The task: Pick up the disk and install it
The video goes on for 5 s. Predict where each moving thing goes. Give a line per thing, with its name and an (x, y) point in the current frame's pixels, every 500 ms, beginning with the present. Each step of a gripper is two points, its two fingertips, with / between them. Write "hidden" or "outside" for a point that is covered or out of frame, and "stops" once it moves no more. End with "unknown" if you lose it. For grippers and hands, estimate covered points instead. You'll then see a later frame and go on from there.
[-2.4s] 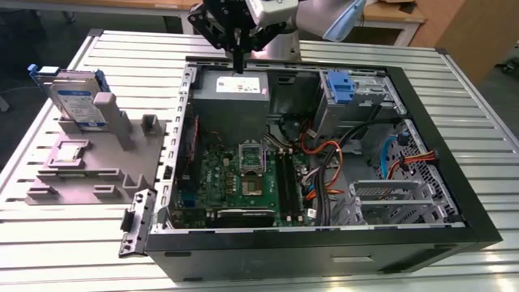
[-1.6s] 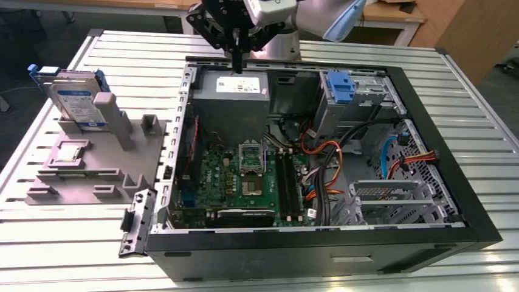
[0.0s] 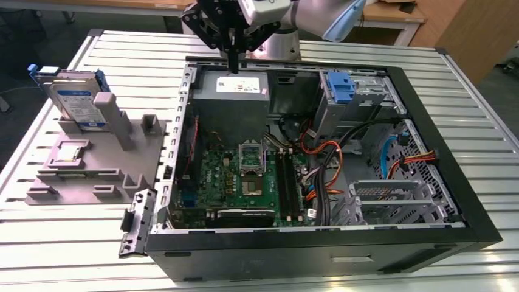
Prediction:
black robot gripper: (231, 72)/(236, 73) (230, 72)/(235, 73) (228, 73)/(233, 74) (226, 73)/(231, 74) (224, 74)/(229, 75) (224, 74)/(228, 75) (223, 74)/(228, 75) stops

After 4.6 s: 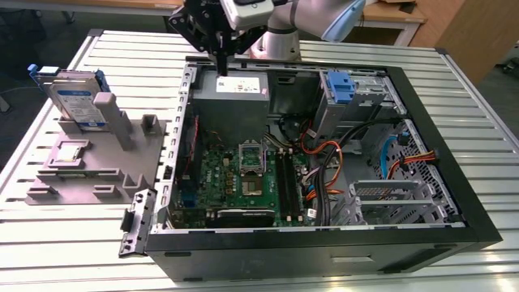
black robot gripper: (220, 75)/(225, 75) (219, 75)/(224, 76) (219, 75)/(223, 76) (218, 75)/(223, 76) (216, 75)/(221, 77) (215, 75)/(220, 77) (214, 76)/(218, 77) stops

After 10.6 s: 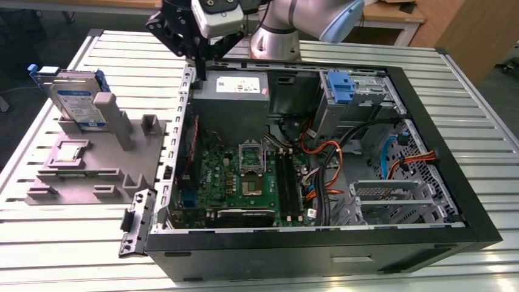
black robot gripper: (200, 79)/(204, 80) (195, 79)/(200, 80) (191, 79)/(197, 79) (191, 79)/(195, 79) (189, 79)/(194, 79) (187, 79)/(192, 80) (185, 79)/(190, 80) (182, 79)/(188, 80) stops

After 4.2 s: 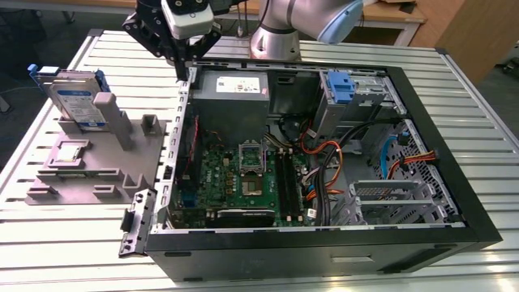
black robot gripper: (179, 79)/(185, 80) (179, 79)/(185, 80) (178, 79)/(184, 80) (175, 79)/(181, 80) (169, 79)/(175, 80) (163, 79)/(169, 80) (159, 79)/(165, 79) (159, 79)/(165, 79) (156, 78)/(162, 79) (153, 78)/(159, 79) (150, 78)/(156, 78)

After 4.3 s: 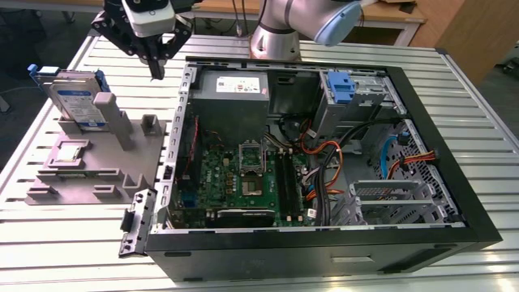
black robot gripper: (155, 78)/(161, 79) (151, 78)/(157, 78) (148, 77)/(153, 78) (144, 77)/(150, 78) (140, 77)/(146, 78) (136, 77)/(142, 78) (132, 77)/(139, 77) (130, 76)/(136, 77) stops

